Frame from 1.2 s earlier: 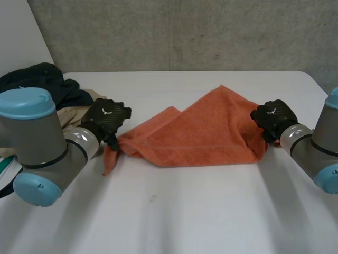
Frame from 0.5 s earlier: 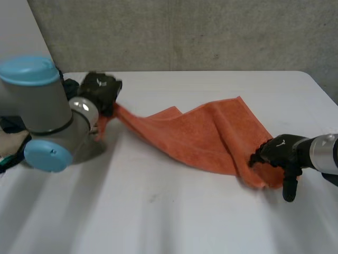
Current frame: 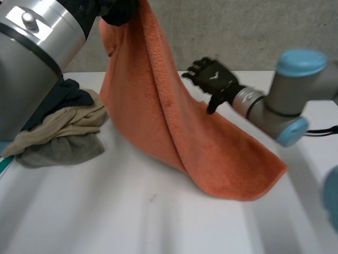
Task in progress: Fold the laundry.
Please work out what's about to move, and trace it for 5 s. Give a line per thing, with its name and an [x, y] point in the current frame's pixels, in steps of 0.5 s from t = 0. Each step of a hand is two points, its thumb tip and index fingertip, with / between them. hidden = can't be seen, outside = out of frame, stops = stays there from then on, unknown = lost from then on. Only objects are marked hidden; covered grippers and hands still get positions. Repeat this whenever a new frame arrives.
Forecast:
orange towel: [177, 124] [182, 103] [193, 82] [195, 131] [195, 129] [197, 121] [195, 109] [207, 46] [208, 134] [204, 117] [209, 32]
left robot hand: [123, 21]/[136, 10] [98, 22]/[114, 11] [91, 62]/[106, 52] [113, 147]/[125, 128] [103, 147]/[112, 127] [102, 118]/[110, 105] [95, 59]/[106, 45] [87, 38]/[96, 30] [108, 155]/[121, 142] [110, 123]/[119, 112] [90, 28]/[97, 12]
right robot hand: [210, 112]/[183, 75] [232, 101]/[222, 87] [274, 94]/[266, 72] [264, 160]/[253, 131] [280, 148]/[275, 123] [297, 114]/[293, 103] [308, 71]/[301, 59] outside [309, 150]/[301, 141] [301, 126]/[292, 114] outside

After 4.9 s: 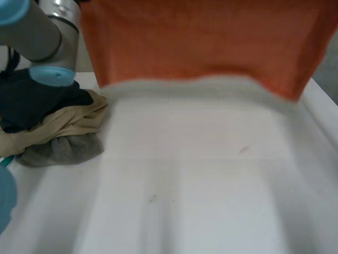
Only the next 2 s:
orange towel: [209, 37] [209, 84] [209, 138] [211, 102] [216, 25]
left robot hand: outside [100, 103]/[110, 88] [104, 147]/[117, 134] outside outside

